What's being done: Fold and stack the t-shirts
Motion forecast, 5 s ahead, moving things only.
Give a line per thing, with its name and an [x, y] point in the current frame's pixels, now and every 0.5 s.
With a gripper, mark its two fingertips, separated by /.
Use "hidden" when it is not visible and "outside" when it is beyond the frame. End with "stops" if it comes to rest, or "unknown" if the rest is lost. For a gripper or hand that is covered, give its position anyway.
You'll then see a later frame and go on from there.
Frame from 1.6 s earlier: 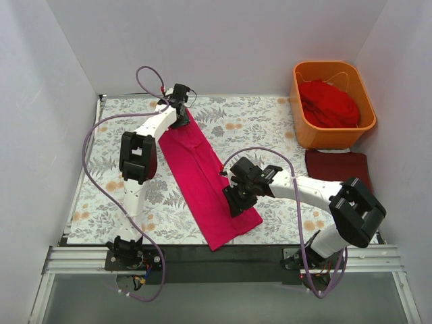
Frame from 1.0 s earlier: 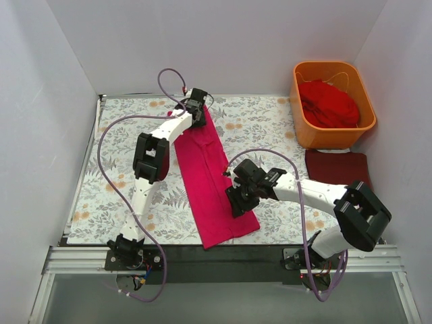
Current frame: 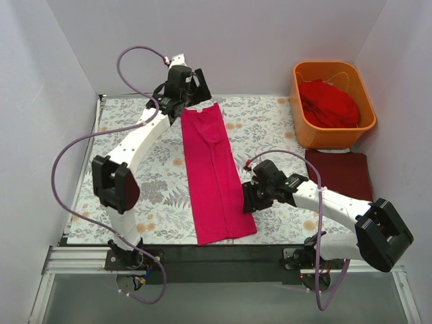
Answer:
pink t-shirt: [215, 177] [215, 177] [215, 177] [215, 177] [215, 177] [215, 177] [214, 177] [213, 181] [211, 168] [210, 160] [209, 159]
robot's left gripper: [191, 99]/[210, 92] [177, 195]/[195, 188] [179, 227]/[194, 221] [187, 237]/[199, 233] [191, 243]/[199, 241] [194, 242]/[203, 240] [199, 242]/[200, 241] [189, 250]/[190, 250] [188, 184]/[189, 183] [181, 170]/[182, 170] [183, 160]/[184, 160]
robot's right gripper: [243, 211]/[251, 209] [250, 226]/[258, 225] [253, 231]/[254, 231] [252, 231]/[252, 231] [251, 230]/[251, 230] [251, 230]/[251, 230] [251, 232]/[251, 232] [251, 240]/[251, 240] [240, 181]/[240, 181] [237, 167]/[237, 167] [239, 162]/[239, 162]

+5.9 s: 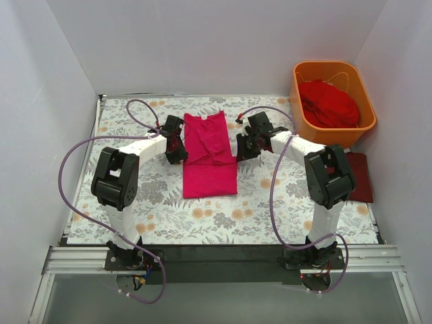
pink t-shirt: [208, 157] [208, 157] [208, 157] [205, 164] [203, 166] [203, 166] [203, 164] [202, 161] [201, 161] [204, 166] [204, 166]
robot's left gripper: [179, 162]/[184, 160] [185, 157]/[194, 153] [199, 188]/[206, 186] [196, 194]/[203, 192] [189, 194]/[196, 191] [184, 206]/[188, 204] [185, 209]/[188, 208] [183, 206]/[187, 204] [178, 196]/[181, 194] [183, 208]/[185, 207] [184, 173]/[186, 171]
robot's right gripper: [237, 160]/[239, 159] [230, 154]/[232, 153] [220, 169]/[221, 169] [214, 152]/[216, 151] [205, 159]/[206, 158] [192, 183]/[193, 182] [187, 164]/[188, 163] [205, 139]/[208, 138] [214, 190]/[216, 190] [228, 198]/[230, 198] [219, 157]/[221, 157]

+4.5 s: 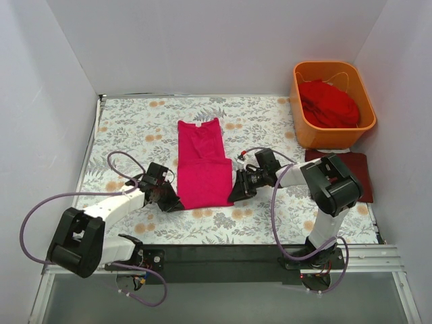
pink t-shirt: [204, 166] [204, 166] [204, 166] [204, 166] [204, 166] [204, 166] [204, 166] [204, 166] [204, 175] [209, 217] [211, 209]
robot's left gripper: [183, 208]/[184, 206] [183, 179]/[186, 176] [181, 170]/[183, 168] [170, 175]/[183, 166] [169, 206]/[184, 200] [170, 208]/[185, 202] [171, 210]/[186, 205] [177, 208]/[185, 205] [182, 215]/[184, 215] [184, 260]/[186, 260] [183, 214]/[184, 213]
robot's right gripper: [228, 199]/[230, 200] [220, 161]/[223, 161] [223, 161]/[225, 161] [233, 169]/[242, 168] [231, 201]/[241, 197] [228, 203]/[234, 200] [230, 202]/[230, 202] [230, 202]/[230, 202] [233, 211]/[233, 211] [245, 248]/[245, 248] [242, 202]/[242, 202]

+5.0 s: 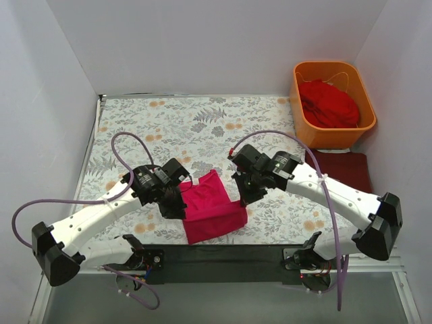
pink t-shirt: [211, 210] [207, 200] [205, 194] [205, 194] [204, 194] [202, 188] stops
robot's left gripper: [183, 217]/[185, 216] [177, 195]/[179, 194] [171, 188]/[172, 187] [161, 187]/[176, 178] [177, 185]/[182, 181] [176, 174]/[181, 168] [181, 170]/[188, 163] [187, 211]/[190, 208] [162, 177]/[176, 167] [144, 175]/[164, 165] [146, 174]/[166, 164]
robot's right gripper: [242, 204]/[242, 204] [229, 177]/[229, 177] [220, 168]/[220, 168] [223, 164]/[227, 163] [203, 172]/[206, 171] [208, 159]/[211, 159] [209, 176]/[213, 174] [218, 198]/[222, 200] [196, 188]/[198, 188] [191, 194]/[195, 196] [200, 156]/[204, 159]

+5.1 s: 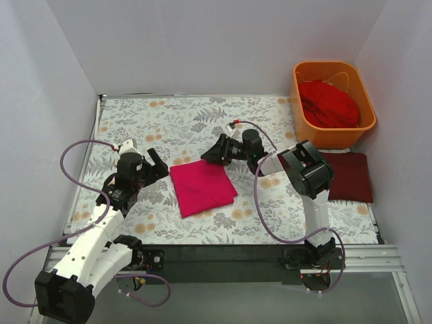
pink t-shirt: [202, 186] [202, 186] [202, 186] [202, 186] [202, 186] [202, 188] [203, 190] [211, 192] [234, 191] [280, 176] [307, 170]
robot's left gripper: [146, 174]/[166, 165] [162, 180]/[182, 174] [213, 188]/[229, 193] [228, 194]/[239, 202] [228, 199]/[230, 201] [226, 201]/[227, 202] [227, 203]/[229, 204] [224, 203]/[231, 208] [199, 159]/[222, 162] [151, 172]/[175, 166] [149, 169]/[173, 162]
robot's right gripper: [201, 157]/[205, 160] [213, 152]/[220, 154] [259, 169]/[274, 170] [261, 178]/[277, 179] [256, 183]/[270, 185] [235, 188]/[246, 192] [214, 192]/[223, 194] [217, 197]/[217, 197] [250, 194]/[250, 194] [302, 176]/[302, 176] [321, 167]/[321, 167]

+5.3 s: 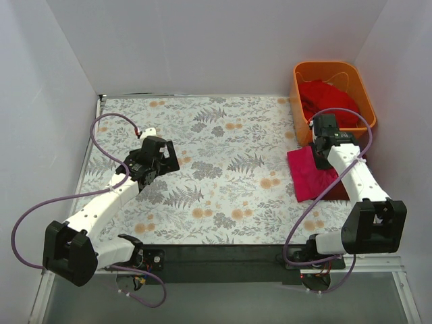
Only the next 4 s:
pink t-shirt: [315, 173] [324, 172] [329, 173] [332, 176] [335, 176] [339, 177] stops
robot's left gripper: [149, 169]/[174, 162] [151, 170]/[176, 163] [153, 171]/[177, 165] [153, 172]/[178, 166] [154, 172]/[178, 166] [154, 172]/[178, 166] [154, 172]/[178, 166] [143, 160]/[168, 151] [118, 170]/[140, 159]
robot's right gripper: [327, 168]/[327, 168] [342, 169]/[342, 169] [349, 175]/[349, 175] [355, 181]/[355, 181] [360, 181]/[360, 181] [364, 179]/[378, 181] [367, 162]/[388, 170] [344, 137]/[373, 148] [337, 168]/[367, 176]

